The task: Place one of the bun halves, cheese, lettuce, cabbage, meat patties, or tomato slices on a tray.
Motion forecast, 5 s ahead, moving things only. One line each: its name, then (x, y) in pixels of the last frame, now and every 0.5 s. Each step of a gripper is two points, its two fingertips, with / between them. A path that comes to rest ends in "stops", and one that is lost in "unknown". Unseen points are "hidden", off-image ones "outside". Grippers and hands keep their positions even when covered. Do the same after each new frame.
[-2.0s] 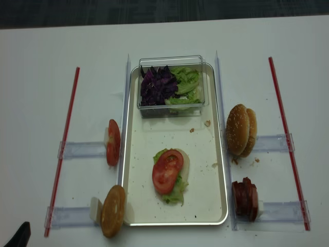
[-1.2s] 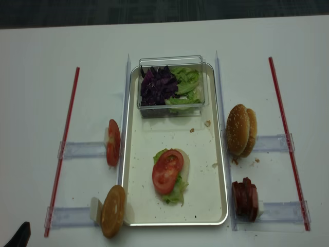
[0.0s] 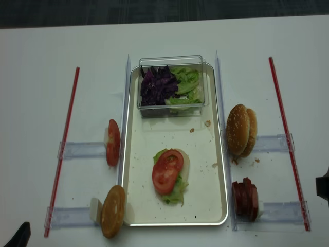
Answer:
right gripper: outside (304, 186)/(328, 194) (300, 191)/(328, 196) (296, 192)/(326, 196) (291, 195)/(321, 198) (290, 191)/(320, 194) (279, 196)/(309, 198) (261, 209)/(290, 209) (238, 221)/(265, 219) (227, 212)/(254, 210) (223, 206)/(251, 205)

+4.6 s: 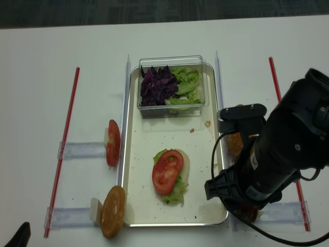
right gripper: (225, 208)/(253, 207) (223, 206)/(250, 204) (220, 203)/(247, 202) (219, 202)/(245, 201) (220, 202)/(245, 201) (219, 203)/(245, 201) (218, 205)/(244, 203) (219, 207)/(244, 203) (223, 205)/(243, 202) (229, 202)/(242, 201) (234, 200)/(241, 200)

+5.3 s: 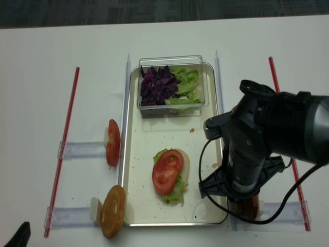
round meat slice: (238, 199) (238, 199) (238, 199) (238, 198) (239, 195) (239, 192) (238, 188) (237, 185) (236, 182) (231, 178) (219, 173)
right gripper: (235, 199)/(241, 199) (236, 199)/(241, 199) (236, 199)/(241, 199) (236, 199)/(241, 199) (237, 196)/(242, 196) (236, 192)/(241, 192) (236, 188)/(240, 188) (235, 185)/(239, 185) (234, 182)/(239, 182) (229, 178)/(234, 179) (217, 173)/(221, 174)

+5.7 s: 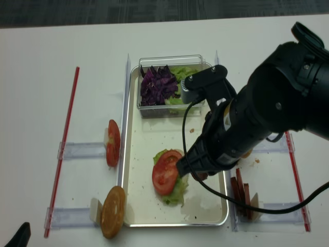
round meat slice: (201, 165) (194, 167) (185, 160) (184, 137) (172, 155) (166, 163) (167, 164) (173, 159) (177, 161) (175, 164) (172, 167)
right gripper: (199, 164)/(204, 167) (193, 165)/(197, 168) (185, 158)/(189, 161) (184, 136)/(188, 140) (174, 155)/(177, 159) (167, 163)/(170, 167) (168, 163)/(171, 167) (176, 157)/(179, 161) (180, 159)/(182, 163) (178, 163)/(180, 167) (175, 165)/(178, 169)

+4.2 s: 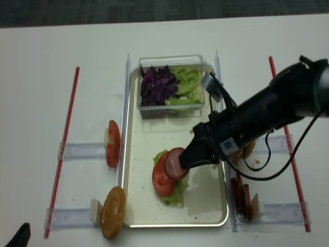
round meat slice: (176, 163) (174, 165) (172, 168) (170, 169) (170, 170) stops
right gripper: (179, 162)/(182, 166) (177, 164)/(179, 168) (174, 166)/(177, 170) (172, 167)/(176, 171) (171, 166)/(178, 172) (169, 166)/(181, 173) (169, 165)/(181, 173) (170, 165)/(182, 173) (172, 164)/(185, 171) (177, 167)/(193, 171) (186, 167)/(202, 167)

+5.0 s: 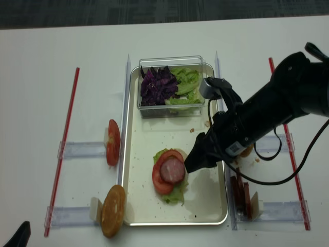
right gripper: (186, 167)/(202, 167) (197, 154)/(215, 153) (216, 142)/(239, 133) (234, 129)/(263, 113) (243, 124)/(275, 106) (259, 116)/(293, 100) (275, 107)/(312, 96) (288, 103)/(323, 94) (297, 101)/(328, 93) outside outside

